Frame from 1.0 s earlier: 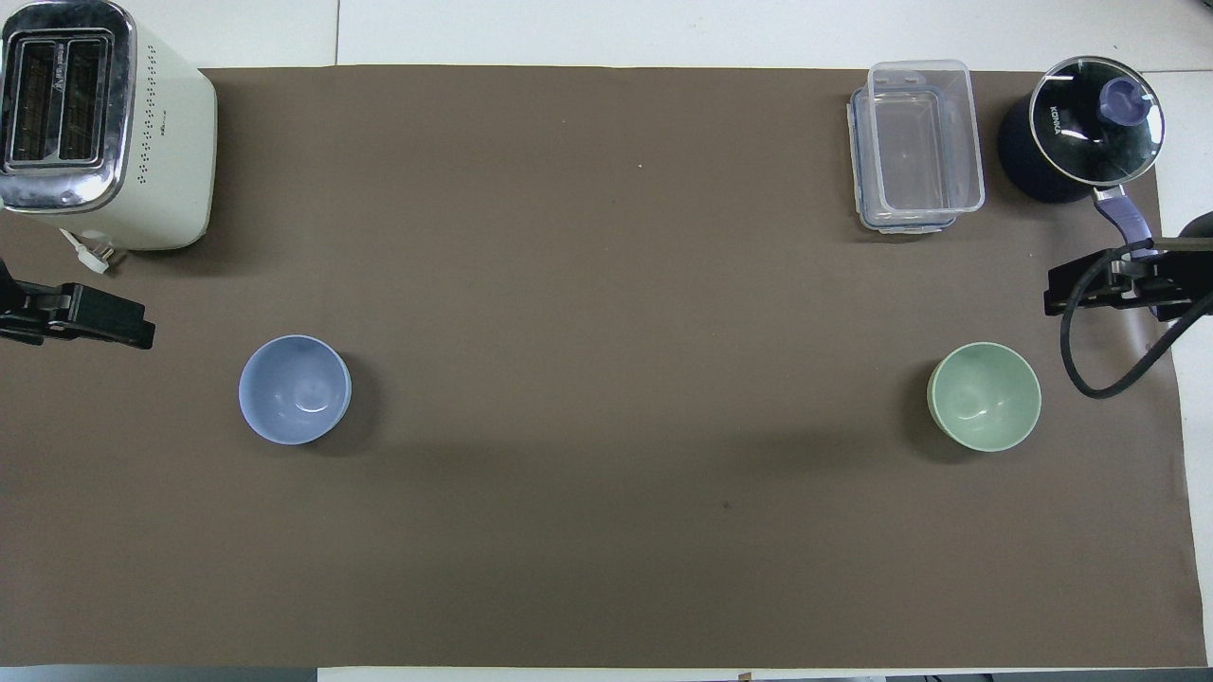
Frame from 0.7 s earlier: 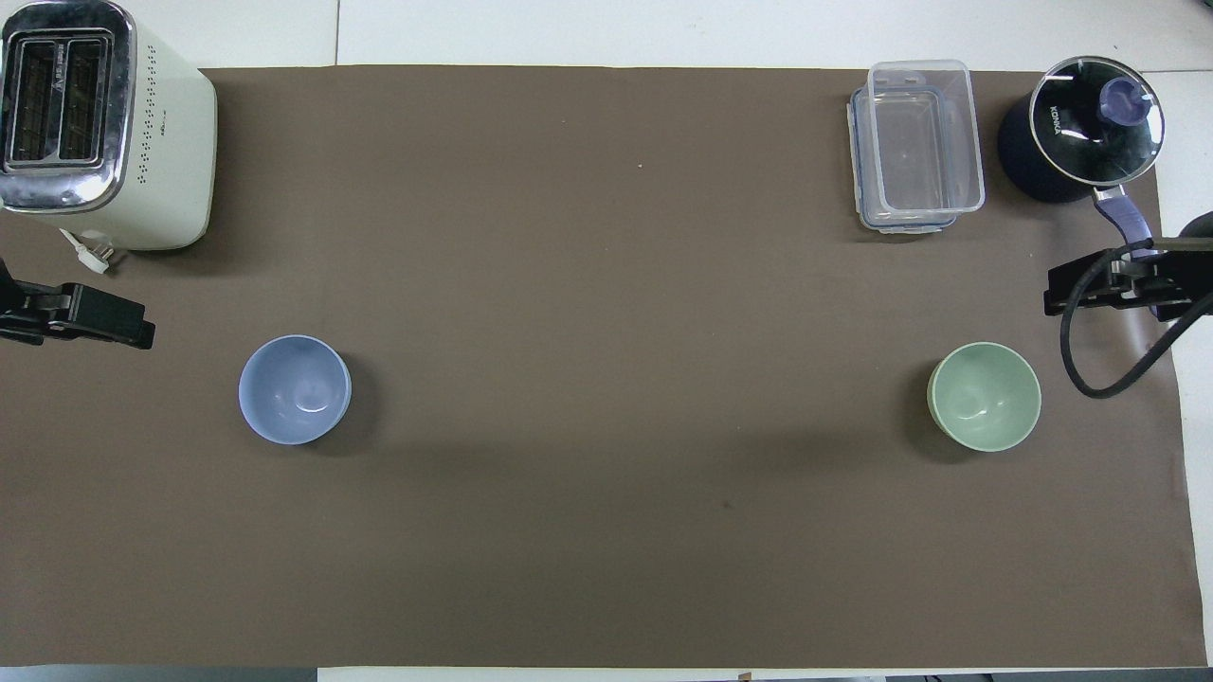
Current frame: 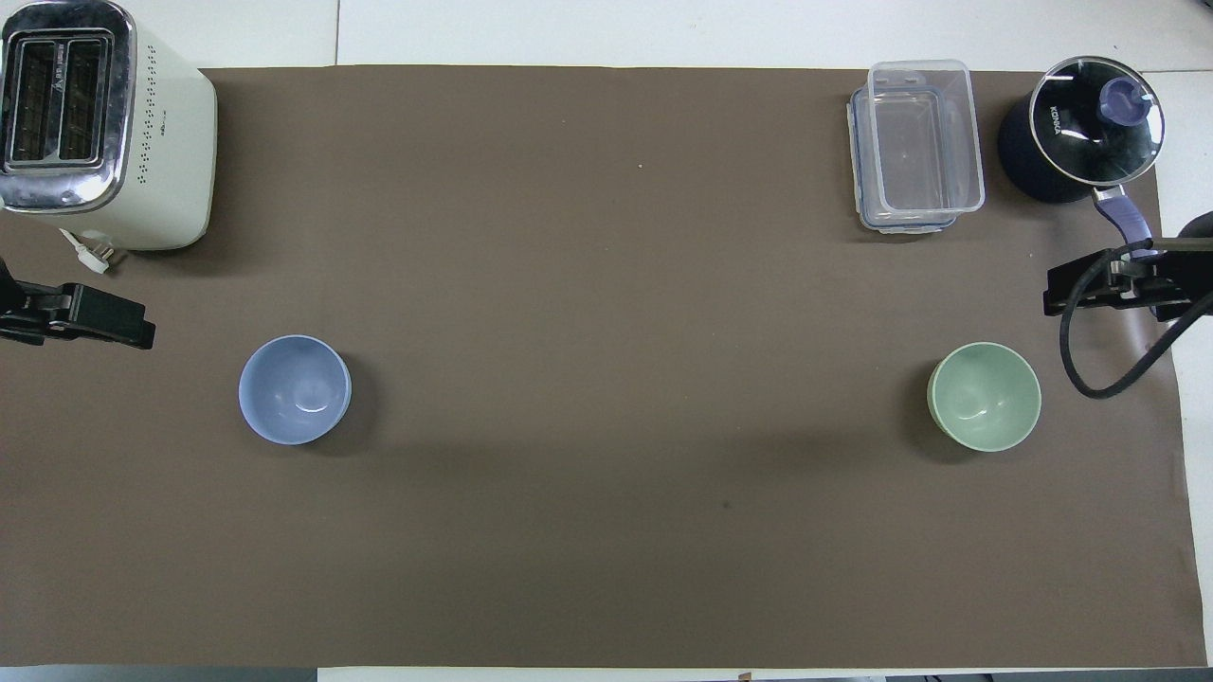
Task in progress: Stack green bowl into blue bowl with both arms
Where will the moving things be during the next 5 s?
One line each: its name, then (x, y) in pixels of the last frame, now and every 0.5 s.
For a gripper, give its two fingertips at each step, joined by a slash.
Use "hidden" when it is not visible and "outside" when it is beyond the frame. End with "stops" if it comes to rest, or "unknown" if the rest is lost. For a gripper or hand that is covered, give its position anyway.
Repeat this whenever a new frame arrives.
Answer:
blue bowl: (294, 390) (294, 390) (294, 390) (295, 390) (306, 387) (335, 354) (565, 365) (619, 392) stops
green bowl: (984, 396) (984, 396) (984, 396) (984, 396) (984, 396) (984, 396) (984, 396) (989, 379) (961, 360) (843, 363) (687, 380)
robot's left gripper: (145, 331)/(43, 329) (220, 362)/(138, 364) (273, 388)/(205, 385) (282, 384)/(229, 378) (279, 382)/(258, 379) (288, 353)/(285, 353) (525, 369)/(521, 369) (573, 395)/(570, 395) (589, 386)/(544, 395) (441, 315)/(365, 331) (222, 326)/(136, 329)
robot's right gripper: (1160, 308)/(1053, 303) (1156, 309)/(1049, 304) (1146, 321)/(1045, 317) (1119, 366)/(1034, 364) (1094, 388)/(1020, 385) (1068, 394)/(998, 390) (1042, 395)/(1008, 393) (1039, 380)/(1036, 380) (1034, 352)/(1030, 352) (880, 367)/(877, 366) (735, 378)/(732, 378)

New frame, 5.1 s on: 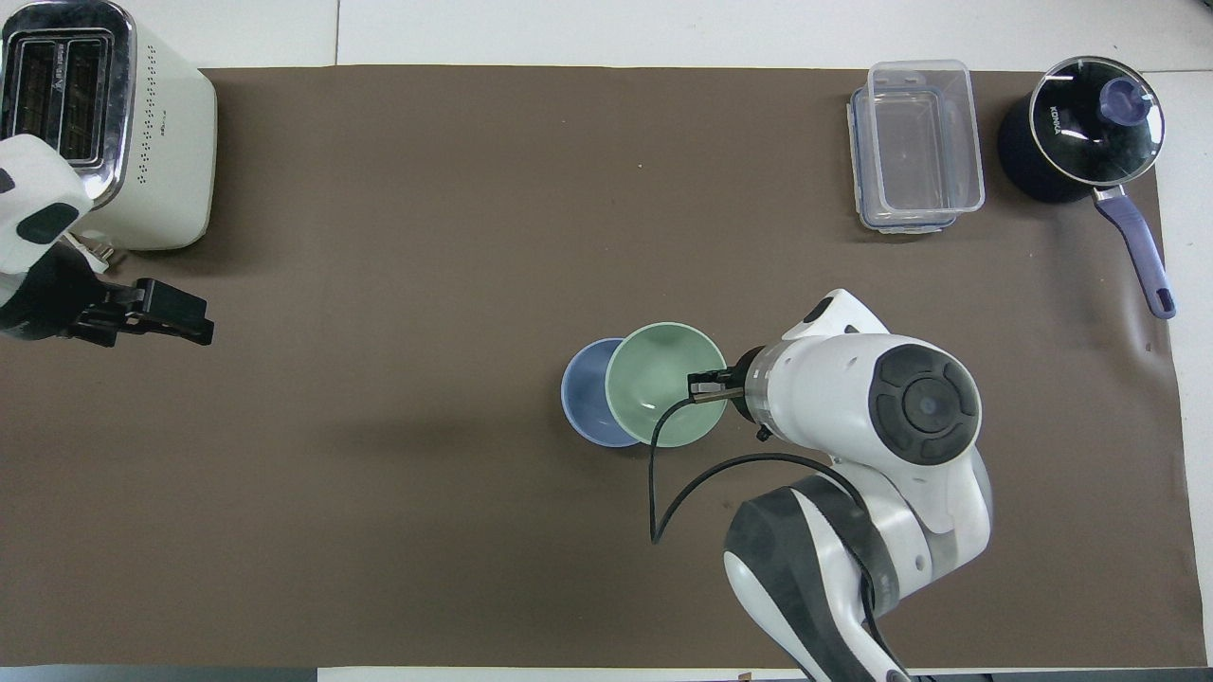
green bowl: (667, 383) (625, 384) (620, 390) stops
robot's left gripper: (205, 328)/(115, 331) (183, 328)/(86, 329) (166, 327)/(66, 329) (137, 337)/(30, 338) (147, 310)/(44, 312) (153, 300)/(52, 302) (157, 324)/(56, 326) stops
robot's right gripper: (723, 379)/(719, 379) (676, 377)/(673, 377) (674, 383)/(671, 383) (664, 385)/(661, 386) (668, 389)/(665, 390) (672, 384)/(661, 386) (760, 341)/(694, 347) (942, 322)/(864, 311) (1050, 305)/(962, 290) (1121, 280)/(1021, 268) (1143, 294)/(1040, 283)

